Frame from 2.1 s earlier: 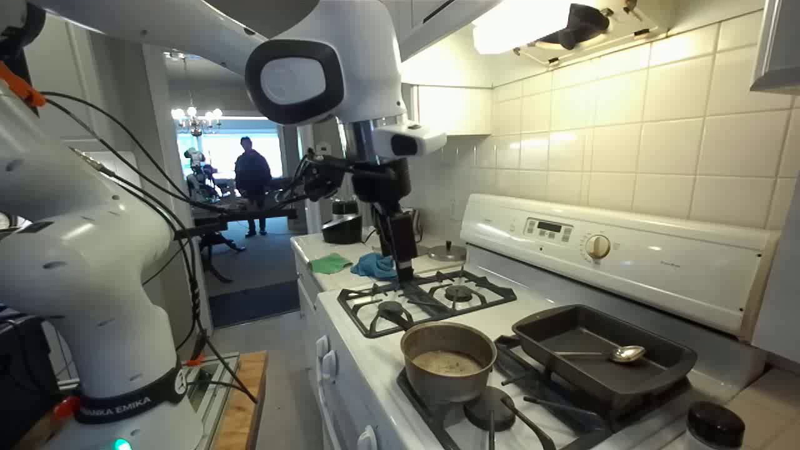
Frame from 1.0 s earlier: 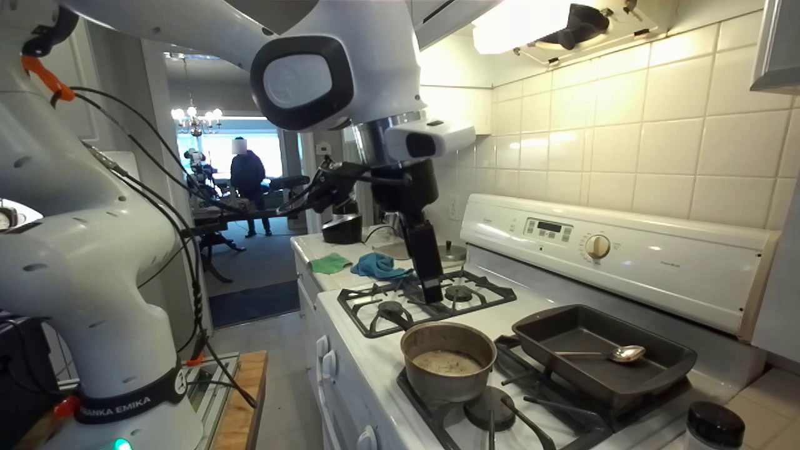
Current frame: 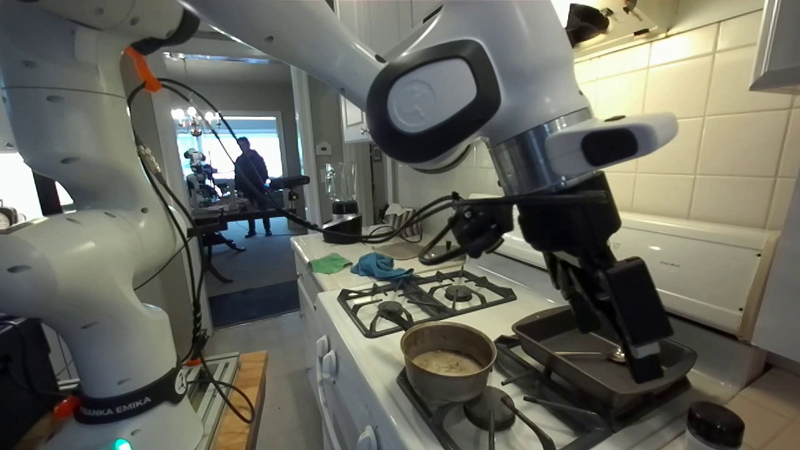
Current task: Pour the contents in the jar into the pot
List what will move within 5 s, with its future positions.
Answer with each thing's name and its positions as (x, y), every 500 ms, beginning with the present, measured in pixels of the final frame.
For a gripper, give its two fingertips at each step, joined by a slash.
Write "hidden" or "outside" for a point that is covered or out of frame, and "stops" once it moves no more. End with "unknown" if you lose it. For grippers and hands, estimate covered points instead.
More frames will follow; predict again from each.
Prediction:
spice jar with black lid: (711, 440) (711, 440) (711, 440) (711, 440) (711, 440) (711, 440) (711, 440) (711, 440) (711, 440) (705, 428) (673, 386)
gripper: (643, 376)/(591, 333) (727, 394)/(657, 345) (724, 394)/(656, 345) (720, 401)/(650, 351) (729, 431)/(653, 381) outside/(671, 403) outside/(675, 403) outside/(682, 410) (732, 449)/(689, 420) (728, 441)/(684, 412) (707, 375)/(662, 360)

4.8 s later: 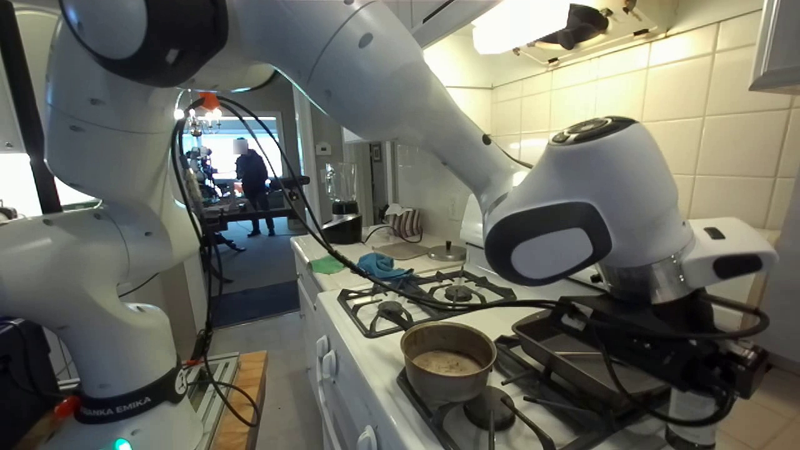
spice jar with black lid: (694, 408) (641, 354) (607, 337) (574, 324) (554, 313) (545, 308) (540, 310) (529, 312) (520, 310) (514, 303) (508, 292)
gripper: (725, 406)/(679, 384) (665, 342)/(626, 334) (616, 317)/(581, 318) (587, 309)/(556, 316) (551, 293)/(527, 304) (548, 292)/(524, 303) (545, 293)/(523, 304) (529, 299)/(510, 310) (510, 300)/(497, 307) (505, 297)/(496, 298) (499, 289)/(490, 285)

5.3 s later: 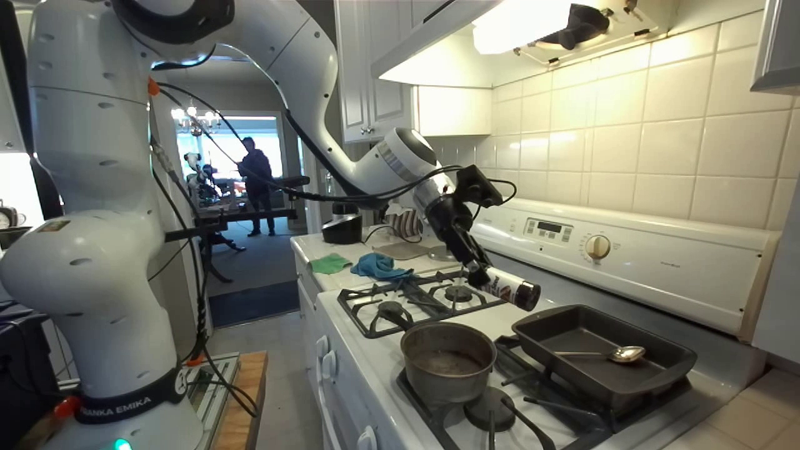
spice jar with black lid: (505, 286) (503, 282) (502, 278) (500, 274) (491, 274) (482, 272) (481, 281) (481, 283) (479, 290) (473, 299) (467, 297)
gripper: (497, 286)/(487, 281) (504, 280)/(492, 276) (497, 276)/(484, 272) (494, 276)/(482, 272) (487, 279)/(474, 274) (478, 273)/(459, 270) (479, 281)/(459, 280) (481, 281)/(460, 282) (477, 295)/(458, 297) (473, 290)/(452, 291) (466, 298)/(444, 299)

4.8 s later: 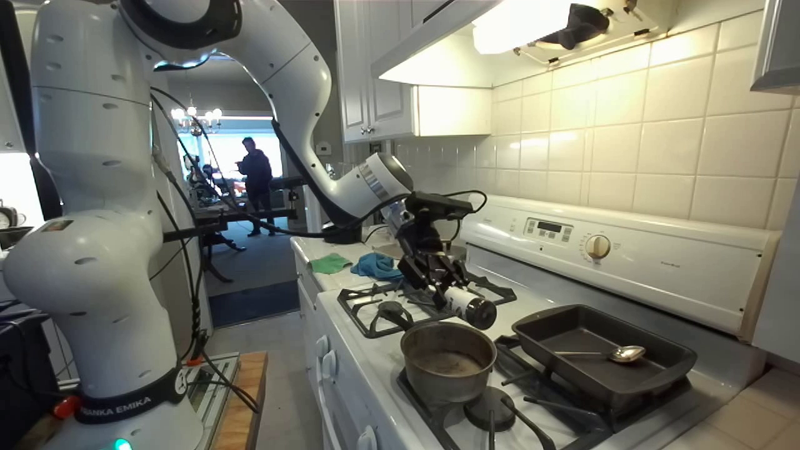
spice jar with black lid: (468, 305) (466, 287) (470, 298) (479, 299) (485, 299) (489, 293) (498, 280) (500, 273) (503, 275) (506, 277) (509, 280)
gripper: (467, 304)/(446, 305) (468, 285)/(445, 286) (470, 298)/(446, 299) (480, 294)/(457, 299) (487, 288)/(463, 298) (492, 277)/(469, 292) (500, 264)/(480, 281) (501, 256)/(482, 274) (502, 257)/(482, 275) (506, 260)/(484, 274) (521, 262)/(499, 271)

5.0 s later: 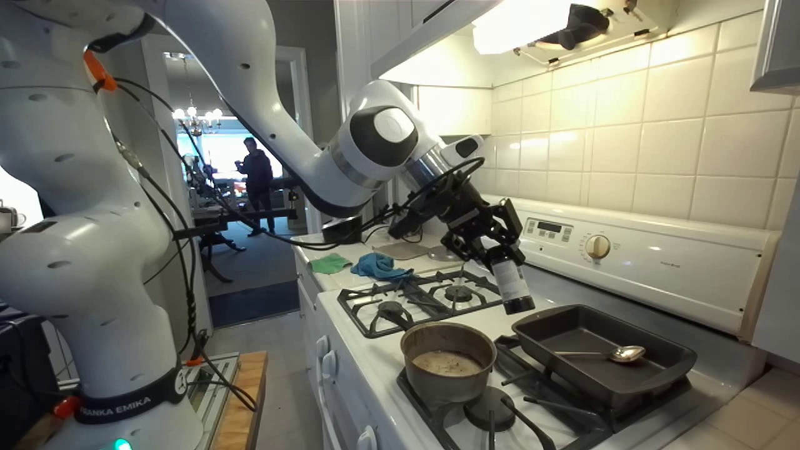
spice jar with black lid: (509, 280) (525, 304) (530, 318) (534, 324) (556, 352) (564, 369) (572, 385) (584, 401) (601, 419) (606, 423) (632, 427)
gripper: (521, 262)/(499, 271) (538, 284)/(515, 285) (544, 298)/(521, 296) (545, 301)/(522, 299) (572, 329)/(548, 321) (564, 339)/(545, 324) (577, 357)/(559, 338) (599, 386)/(580, 362) (619, 402)/(598, 375) (619, 412)/(599, 384) (647, 416)/(624, 386)

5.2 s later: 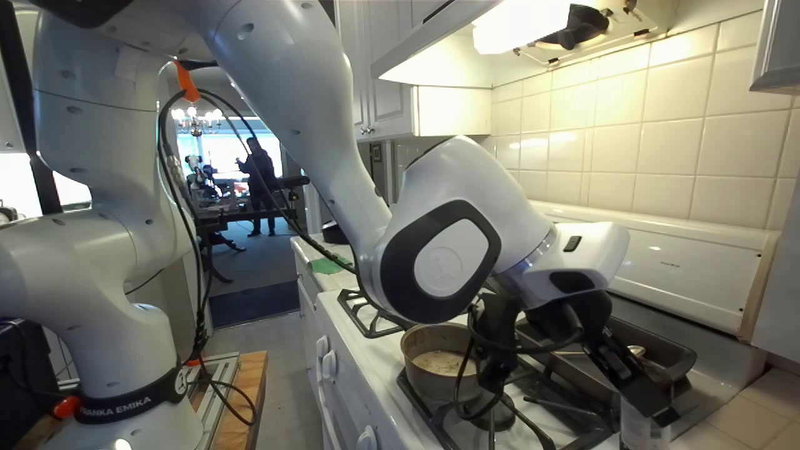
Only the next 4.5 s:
spice jar with black lid: (642, 429) (679, 440) hidden hidden hidden hidden hidden hidden hidden hidden
gripper: (665, 418)/(640, 388) (705, 437)/(676, 402) outside/(703, 418) outside/(727, 446) outside outside outside outside/(732, 443) outside/(729, 433) outside/(697, 402)

